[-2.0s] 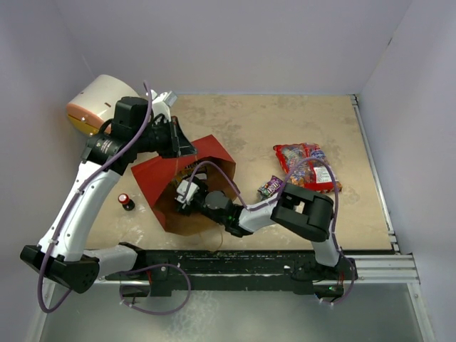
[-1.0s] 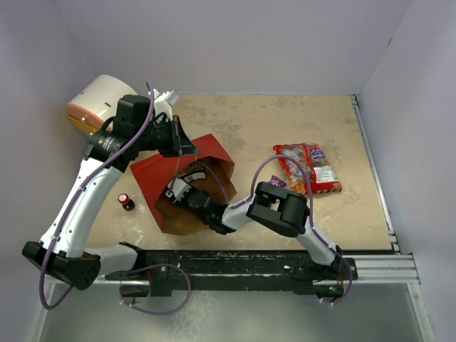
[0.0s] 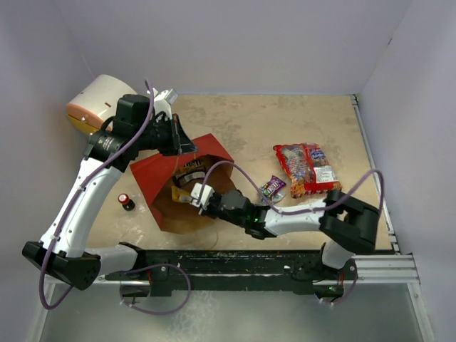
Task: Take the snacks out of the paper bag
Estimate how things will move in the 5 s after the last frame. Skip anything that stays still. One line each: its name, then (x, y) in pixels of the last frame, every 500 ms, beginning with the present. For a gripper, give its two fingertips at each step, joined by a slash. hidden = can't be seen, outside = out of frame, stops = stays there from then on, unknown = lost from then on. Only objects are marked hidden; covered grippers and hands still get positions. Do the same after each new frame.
small yellow snack bar: (184, 196) (209, 200) (254, 162) (273, 179) hidden (286, 198) (286, 198) (286, 198) hidden hidden hidden
robot's right gripper: (193, 202)/(195, 198) (220, 204)/(221, 199) (259, 173)/(263, 171) (272, 191)/(275, 192) (277, 196)/(280, 197) (266, 181)/(284, 182) (212, 213)/(216, 193) (179, 206)/(180, 188) (187, 186)/(188, 174) (189, 186)/(187, 172) (182, 179)/(182, 173)

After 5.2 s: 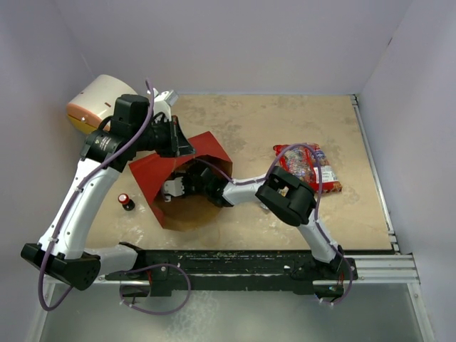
brown candy packet: hidden (184, 187) (225, 168) (261, 175) (273, 194) (275, 194) (276, 194) (276, 194) hidden (276, 194) hidden
robot's right gripper: (183, 178)/(183, 177) (187, 192)/(187, 190) (218, 196)/(218, 196) (264, 168)/(264, 168) (278, 179)/(278, 179) (278, 182)/(282, 182) (259, 161)/(277, 158) (216, 192)/(228, 174) (201, 207)/(203, 184) (183, 187)/(183, 167) (190, 173)/(188, 155)

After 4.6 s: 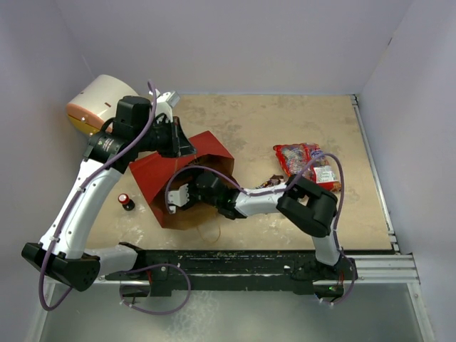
red paper bag: (183, 181) (183, 177) (185, 174) (185, 172) (185, 176) (188, 178) (189, 178) (190, 177) (190, 176) (189, 177) (189, 188)
yellow M&M's packet: hidden hidden hidden hidden hidden (207, 188) (220, 183) (259, 173) (280, 185) (281, 185) (283, 191)
robot's left gripper: (196, 151)/(196, 151) (198, 151)/(198, 151) (200, 150)/(200, 150) (199, 150)/(199, 150) (197, 150)/(197, 150) (193, 149)/(193, 149) (193, 150)/(193, 150) (195, 150)/(195, 150) (197, 150)/(197, 150) (198, 154)/(198, 154) (187, 172)/(187, 172)
robot's right gripper: (187, 186)/(185, 168) (190, 168)/(188, 151) (187, 163)/(186, 147) (189, 157)/(189, 152) (191, 159)/(191, 156) (195, 191)/(195, 189) (215, 187)/(216, 183) (258, 173)/(258, 173) (279, 184)/(279, 184) (279, 182)/(282, 183) (274, 178)/(291, 178)

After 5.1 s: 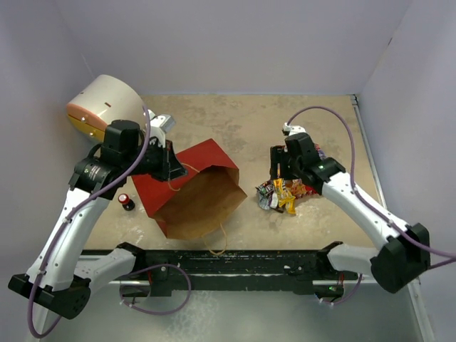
red paper bag: (189, 190) (187, 188) (183, 189) (181, 189) (182, 184) (184, 180) (183, 183) (185, 186) (185, 183) (187, 176) (190, 181)
robot's left gripper: (187, 172)/(187, 172) (183, 170)/(183, 170) (179, 170)/(179, 170) (178, 171)/(178, 171) (183, 166)/(183, 166) (190, 159)/(190, 159) (192, 161)/(192, 161) (200, 160)/(200, 160) (201, 159)/(201, 159) (196, 161)/(196, 161) (186, 159)/(186, 159)
robot's right gripper: (270, 172)/(289, 171) (224, 200)/(230, 178) (179, 214)/(180, 199) (164, 208)/(166, 198) (149, 199)/(154, 185) (168, 204)/(172, 188) (164, 191)/(172, 174) (150, 191)/(164, 174) (149, 183)/(164, 172) (157, 177)/(162, 173) (170, 186)/(173, 183)

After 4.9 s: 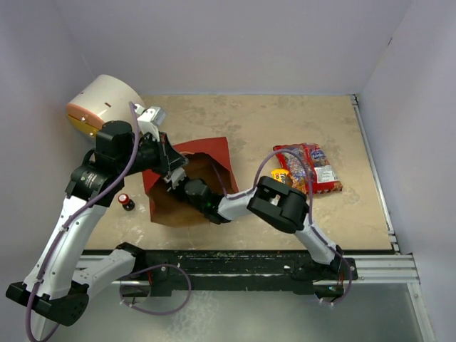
brown and white snack wrapper: hidden (181, 190) (206, 172) (264, 169) (267, 192) (269, 190) (269, 189) hidden hidden (267, 185) hidden
robot's right gripper: (167, 183)/(170, 180) (182, 198)/(184, 195) (205, 180)/(207, 177) (263, 179)/(266, 179) (266, 193)/(269, 193) (269, 188)/(272, 188) (270, 193)/(275, 191) (256, 178)/(268, 175) (197, 210)/(202, 195) (167, 191)/(167, 180) (166, 180)/(165, 165)

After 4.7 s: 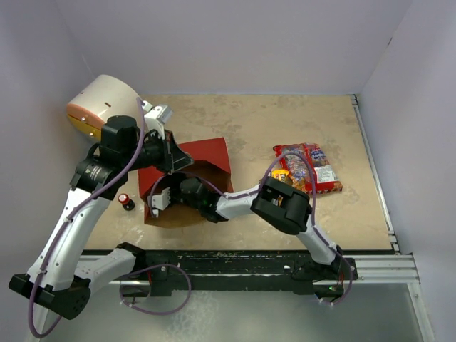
robot's left gripper: (193, 160)/(193, 160) (197, 164)/(197, 164) (203, 168)/(203, 168) (201, 166)/(201, 166) (197, 163)/(197, 163) (201, 165)/(201, 165) (203, 167)/(203, 167) (196, 166)/(196, 166) stops
robot's right gripper: (165, 183)/(164, 170) (165, 177)/(164, 160) (158, 176)/(156, 160) (163, 170)/(162, 167) (169, 176)/(172, 162) (162, 175)/(171, 156) (161, 163)/(163, 158) (169, 168)/(169, 168) (176, 181)/(176, 181) (167, 185)/(168, 178) (157, 184)/(156, 174)

